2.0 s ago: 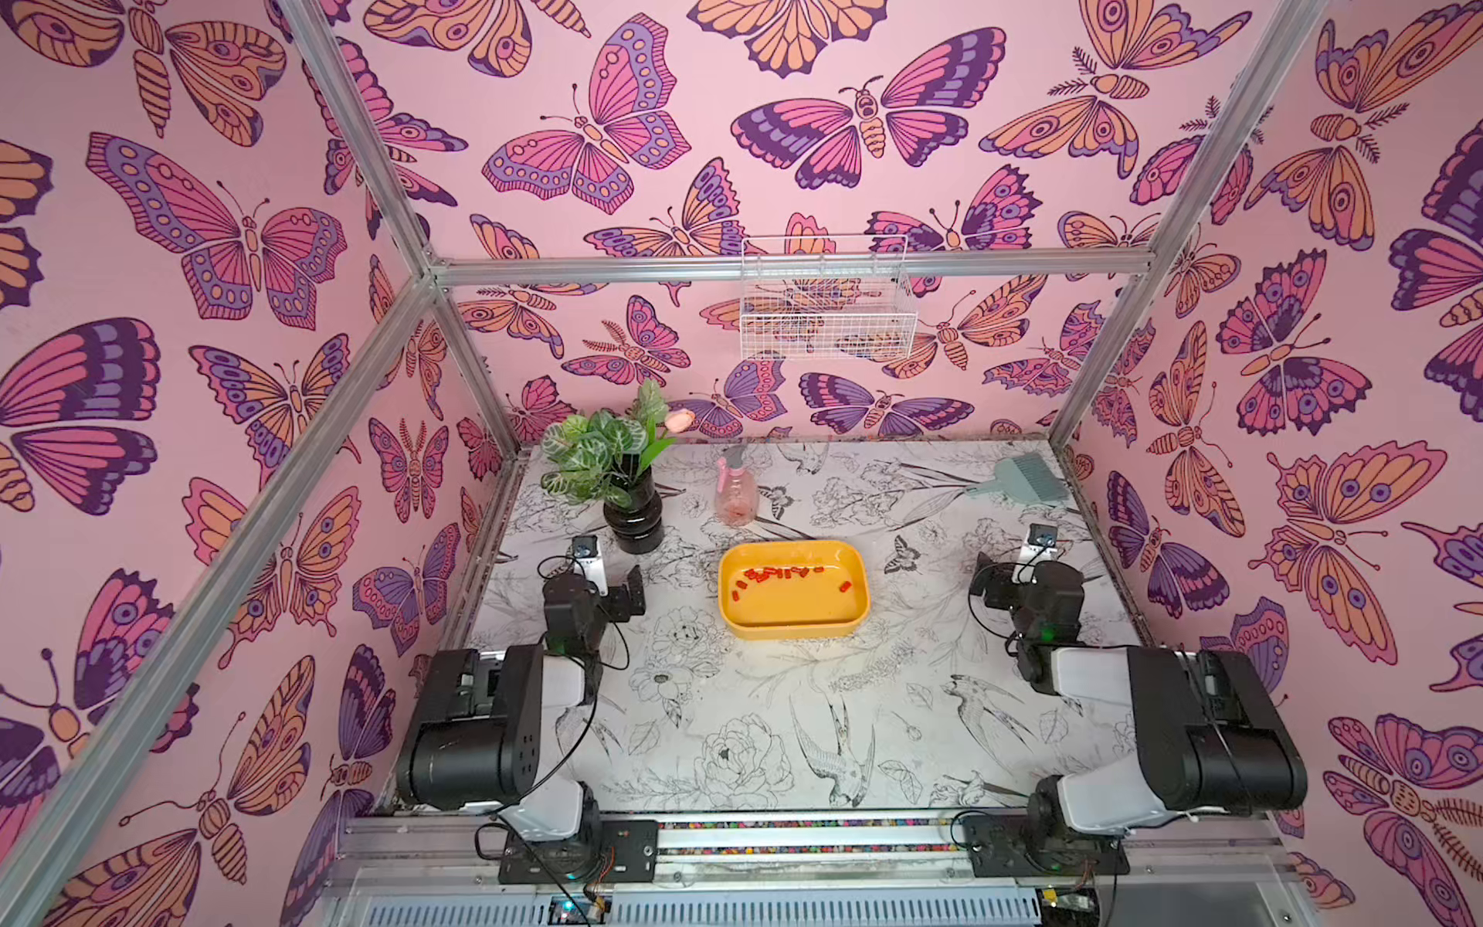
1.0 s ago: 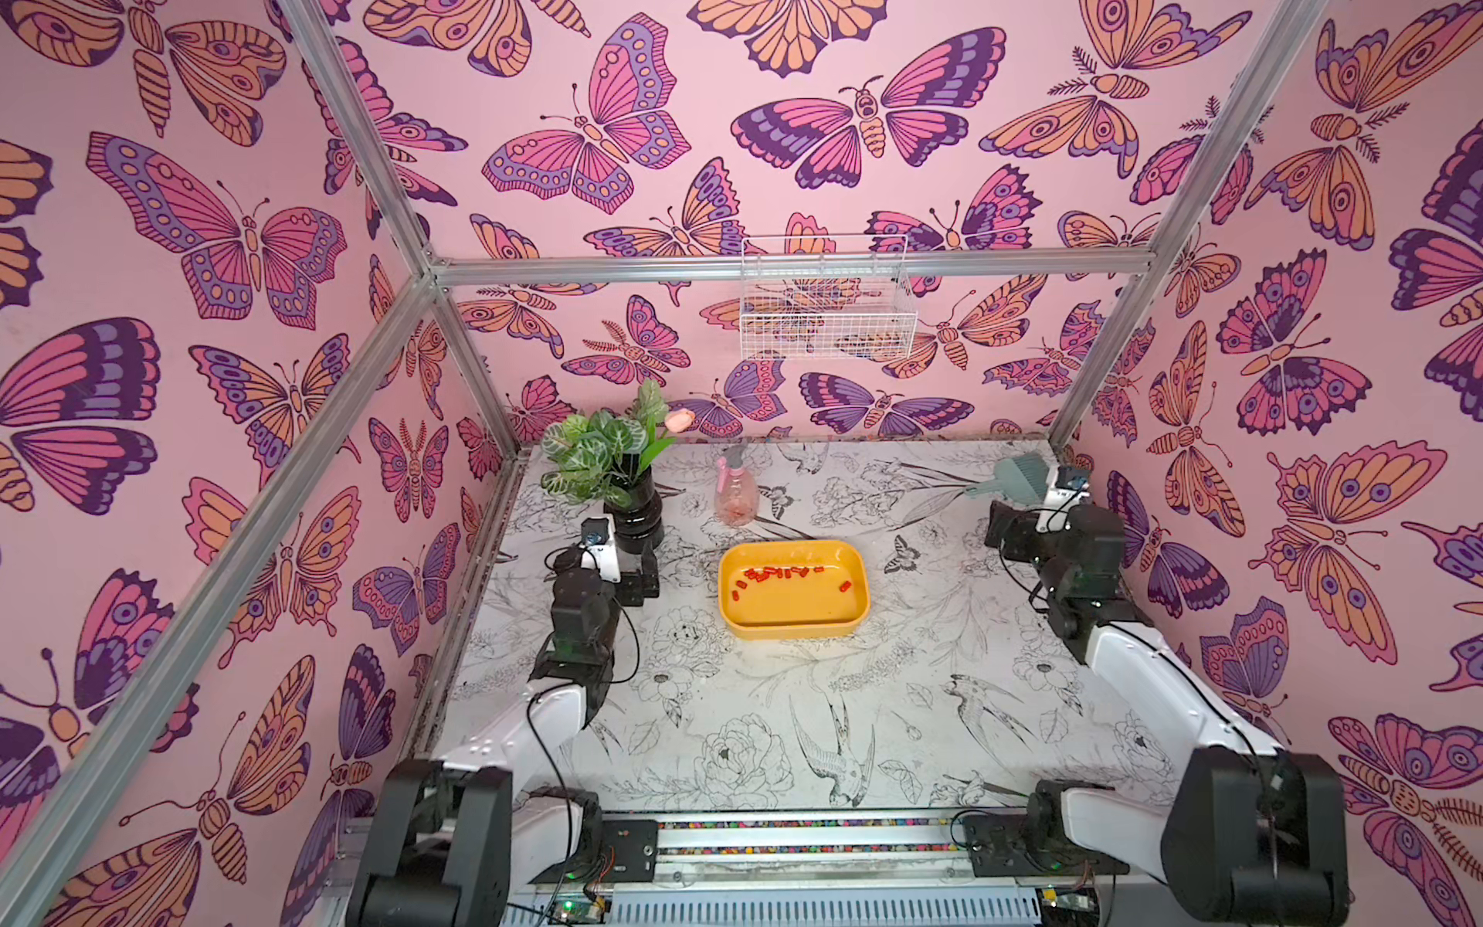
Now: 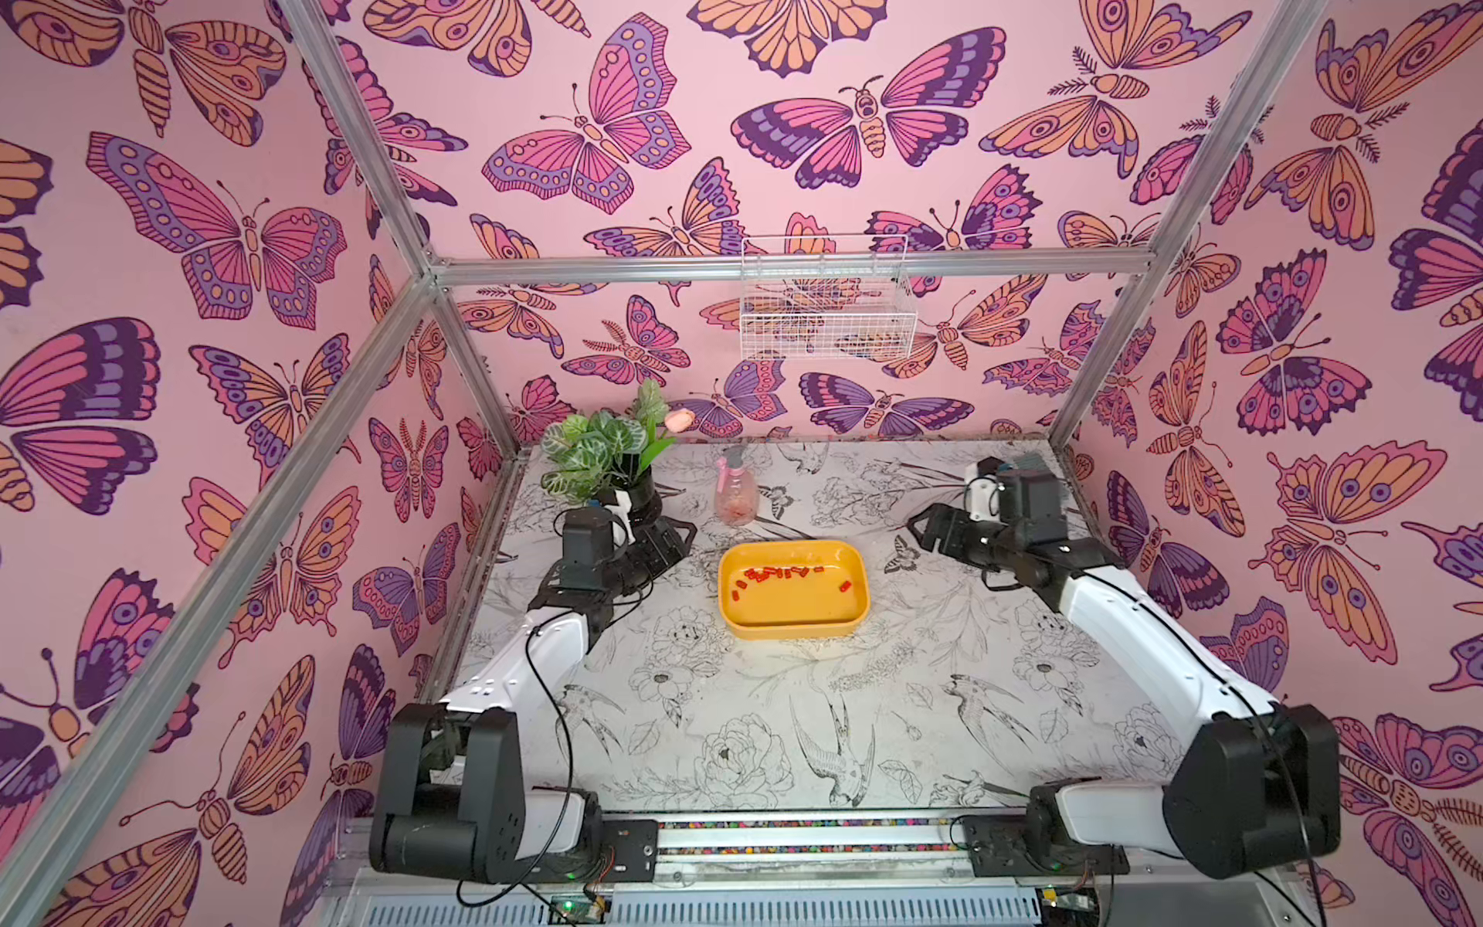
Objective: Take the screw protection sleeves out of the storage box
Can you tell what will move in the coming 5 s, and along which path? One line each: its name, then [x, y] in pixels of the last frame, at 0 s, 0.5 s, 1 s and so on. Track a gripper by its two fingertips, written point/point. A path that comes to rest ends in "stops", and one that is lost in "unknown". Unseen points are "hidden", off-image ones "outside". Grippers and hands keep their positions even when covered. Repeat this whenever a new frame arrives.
robot's left gripper: [664, 552]/[694, 528] [674, 573]/[696, 549] [684, 570]/[704, 548] stops
robot's right gripper: [909, 523]/[948, 537] [810, 530]/[857, 528] [776, 551]/[806, 546] [767, 565]/[785, 561] [752, 574]/[766, 571] [754, 581]/[767, 577] [752, 581]/[770, 576] [753, 580]/[766, 576] [758, 579]/[762, 578] [767, 582]/[767, 582] [775, 565]/[775, 565]

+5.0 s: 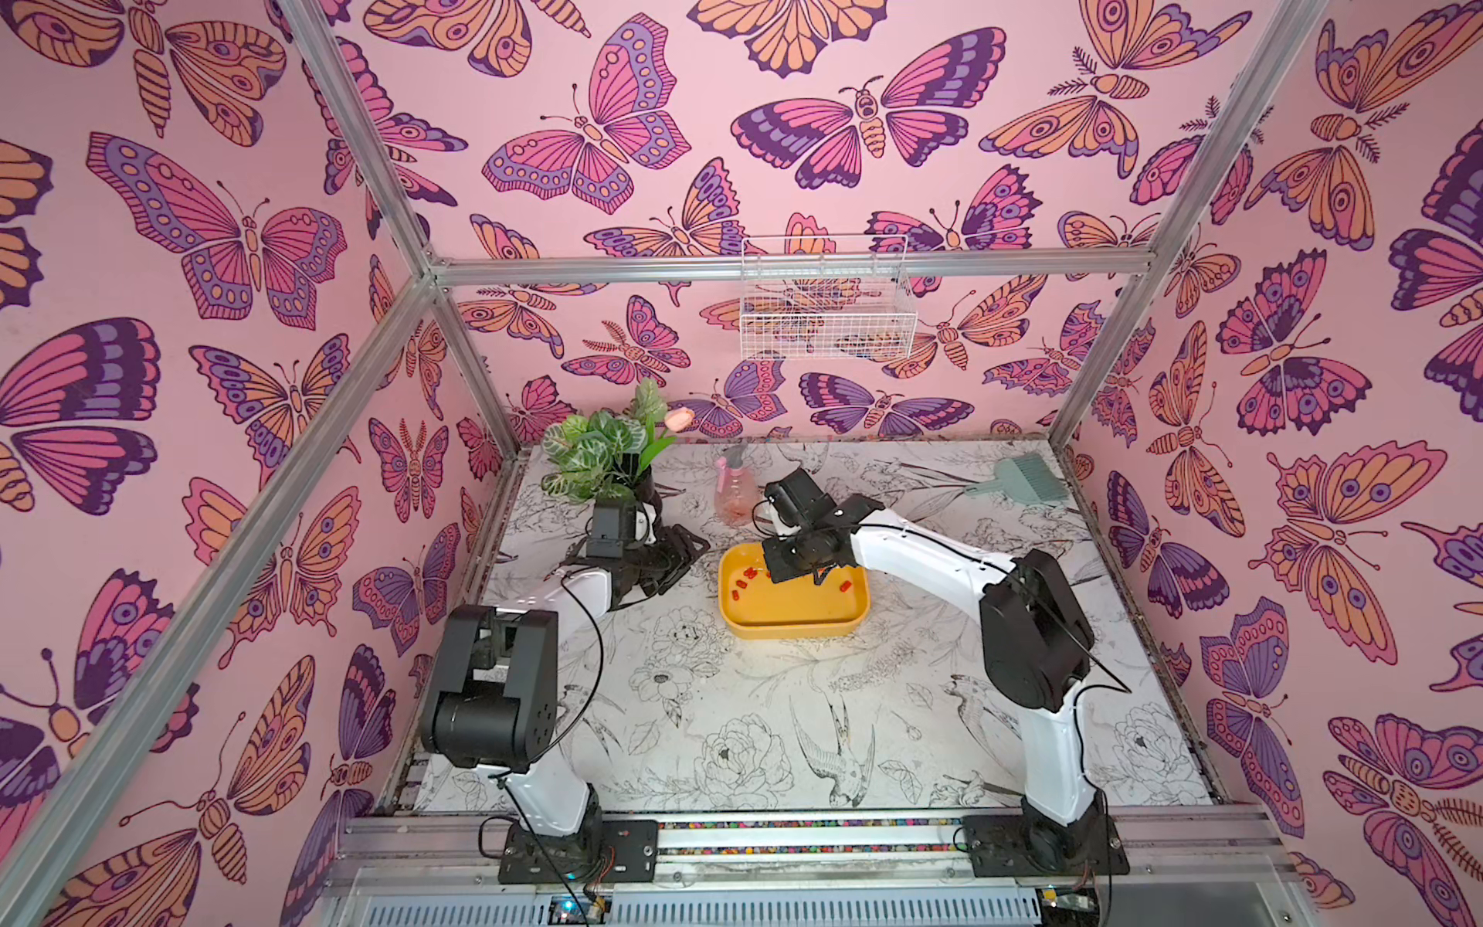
robot's right gripper: [775, 565]/[775, 565] [796, 560]/[796, 560] [843, 568]/[843, 568] [892, 575]/[893, 575] [893, 594]/[894, 594] [887, 601]/[887, 601] [889, 607]/[889, 607] [884, 605]/[897, 605] [885, 573]/[925, 575] [811, 544]/[856, 536] [779, 555]/[801, 551]

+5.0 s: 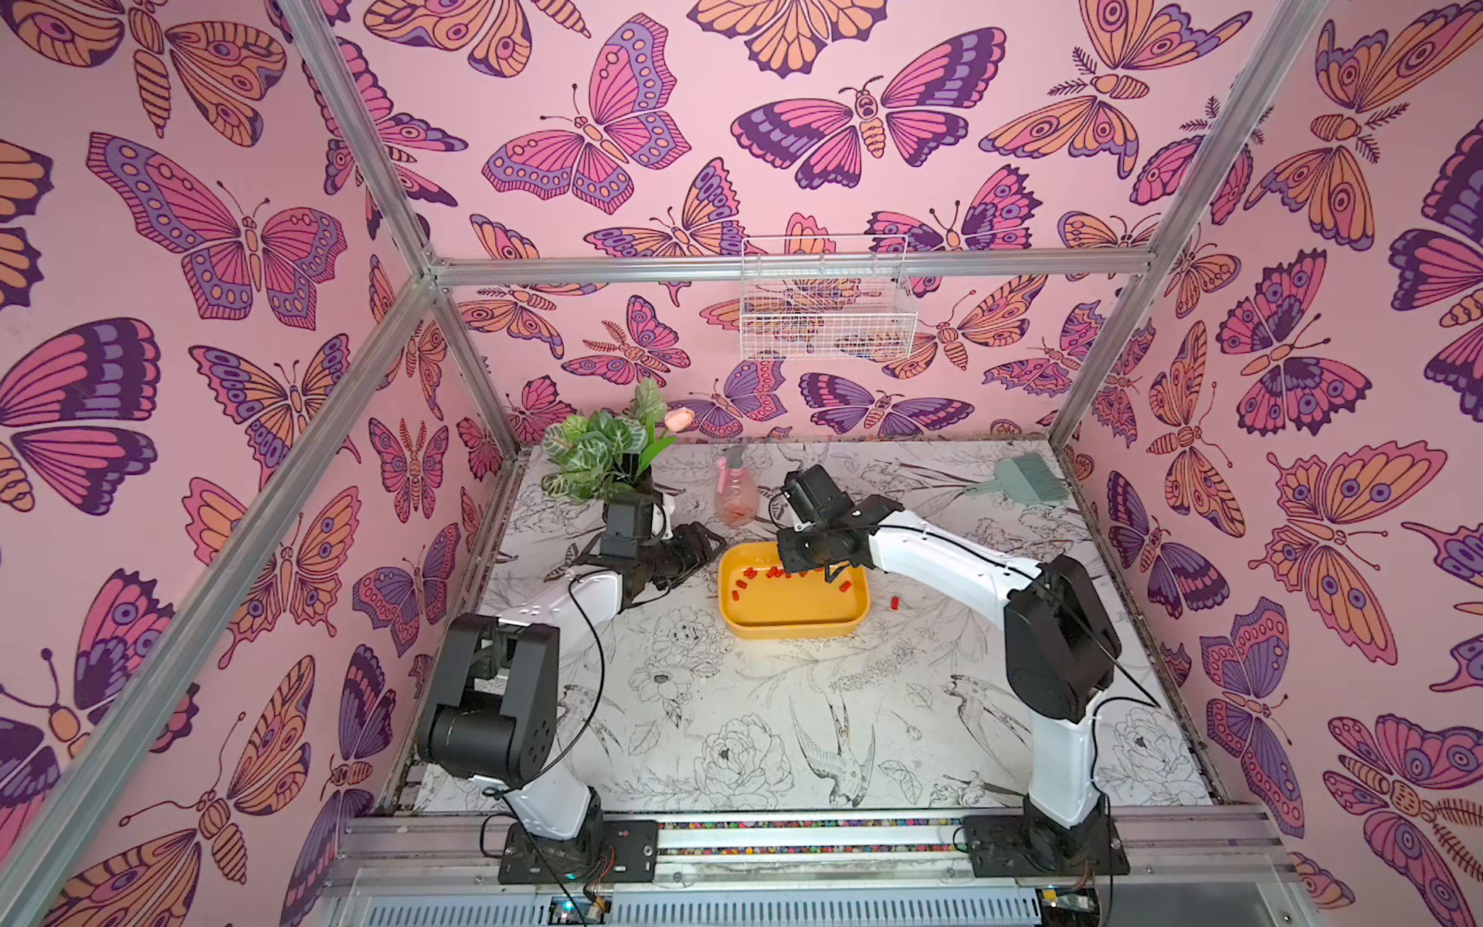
robot's right gripper: [779, 555]/[801, 551] [776, 570]/[785, 568] [777, 576]/[785, 574] [779, 577]/[791, 575] [784, 577]/[796, 575] [782, 572]/[790, 571] [785, 571]/[787, 571] [792, 555]/[793, 555] [824, 553]/[826, 553] [897, 577]/[899, 577] [910, 590]/[912, 590]

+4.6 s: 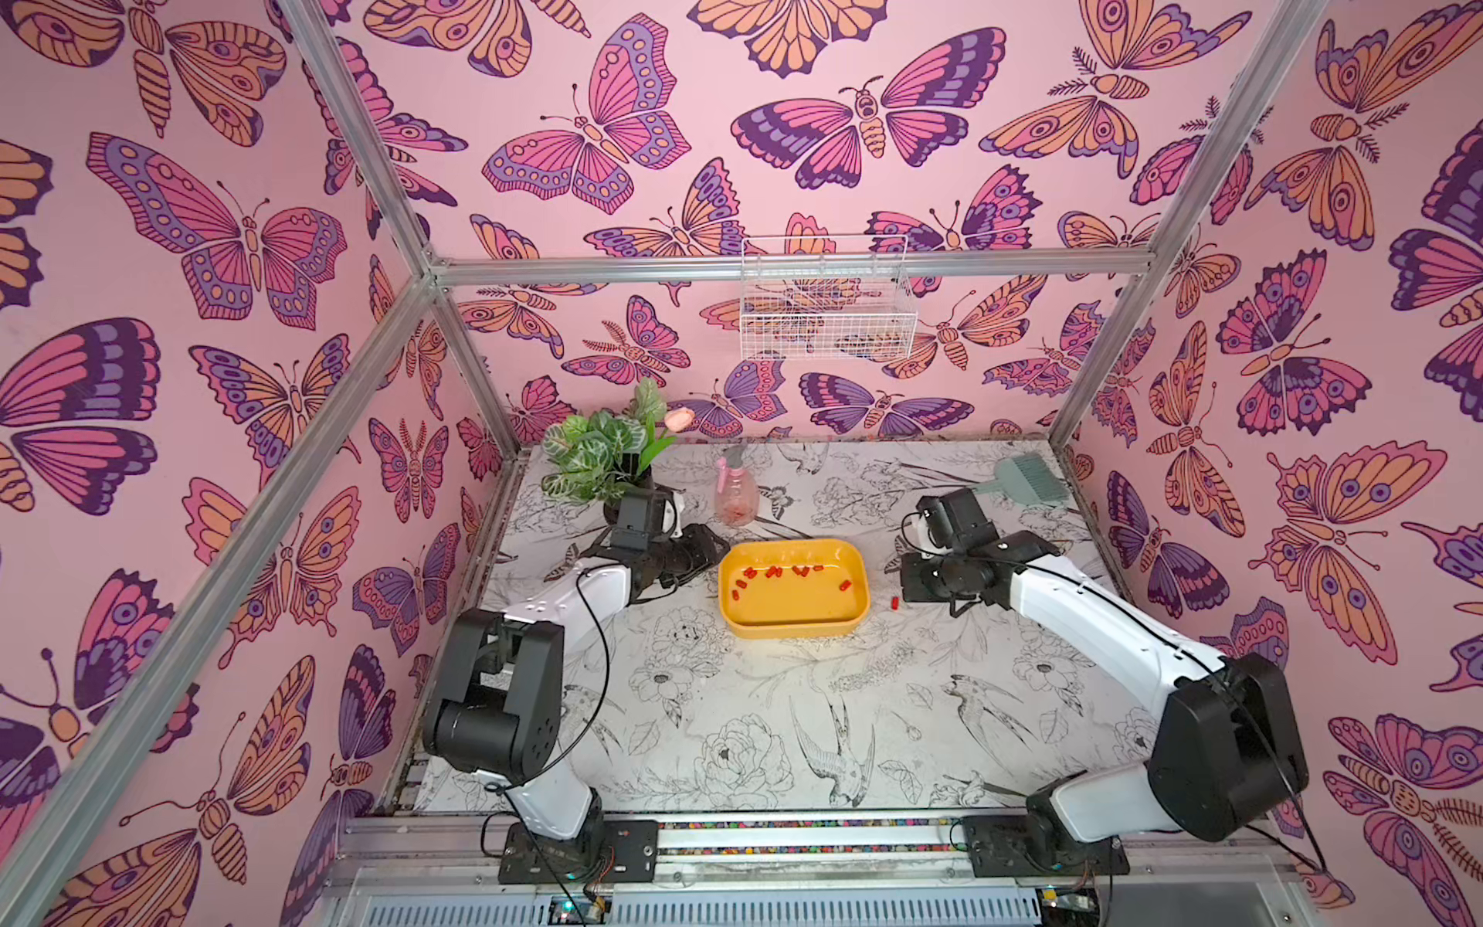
robot's right gripper: [907, 584]/[908, 584] [909, 592]/[910, 592] [902, 605]/[903, 605] [899, 608]/[900, 608] [905, 610]/[906, 610] [901, 613]/[910, 614] [904, 590]/[918, 591] [874, 564]/[889, 564] [823, 561]/[836, 560] [810, 559]/[824, 558] [810, 565]/[823, 565]

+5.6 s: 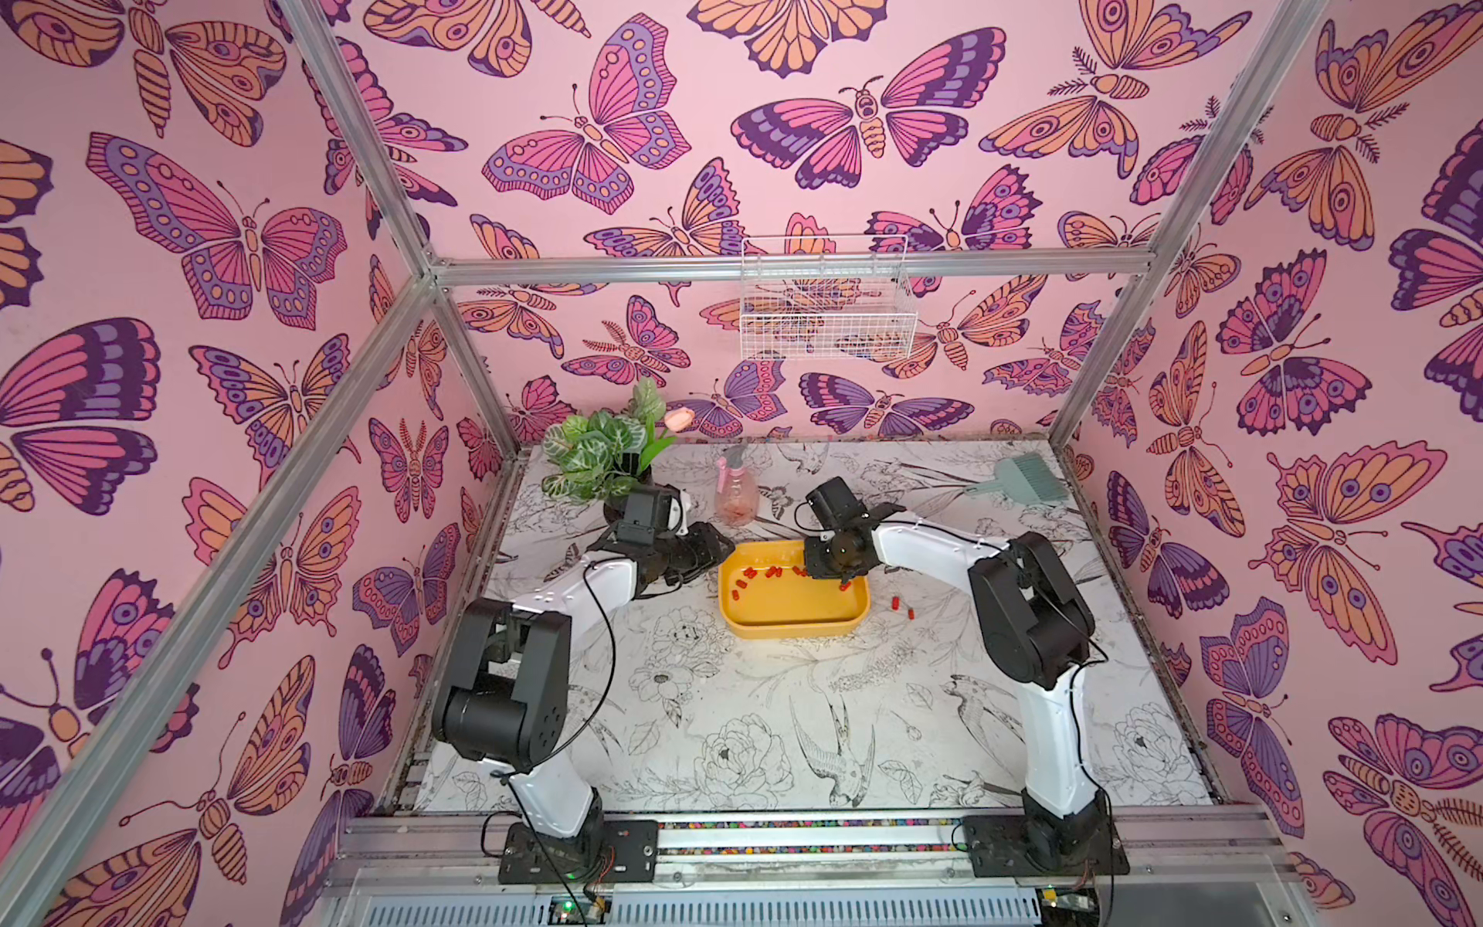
robot's right gripper: [811, 568]/[824, 568] [809, 564]/[821, 565] [811, 564]/[818, 565] [818, 559]/[823, 560] [814, 556]/[822, 556] [799, 567]/[806, 567] [798, 566]/[803, 566] [798, 565]/[801, 565] [806, 568]/[806, 568] [815, 547]/[816, 547] [879, 537]/[879, 537]

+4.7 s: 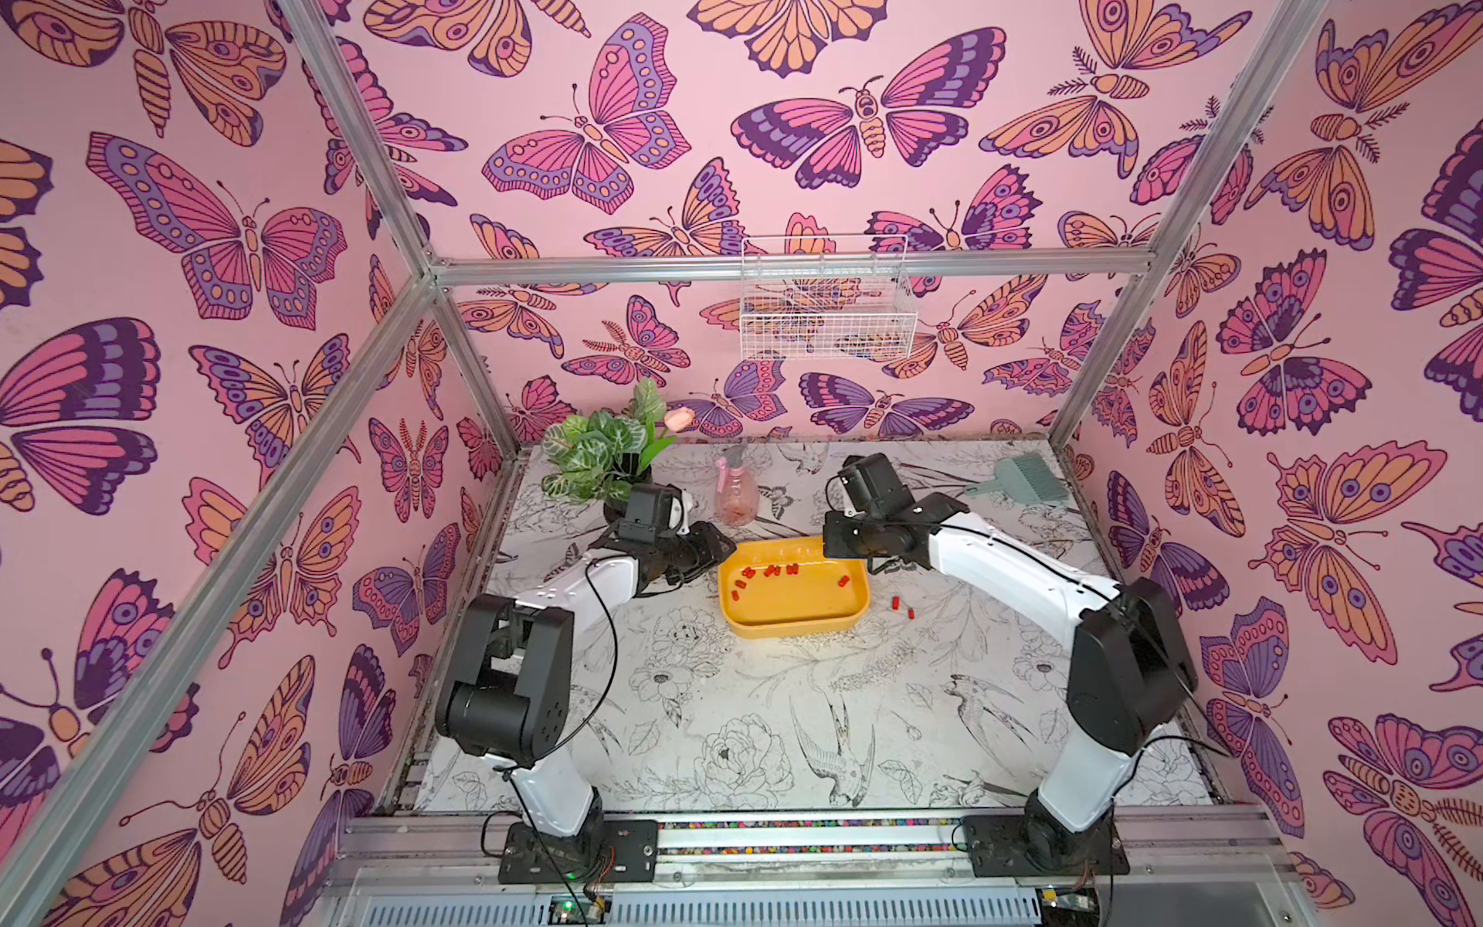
robot's right gripper: [831, 538]/[832, 538] [897, 554]/[898, 554] [907, 586]/[908, 586] [907, 593]/[907, 593] [904, 598]/[905, 598] [898, 596]/[909, 597] [906, 561]/[920, 563] [870, 546]/[883, 547] [824, 547]/[833, 548] [795, 558]/[802, 559] [793, 560]/[800, 560]

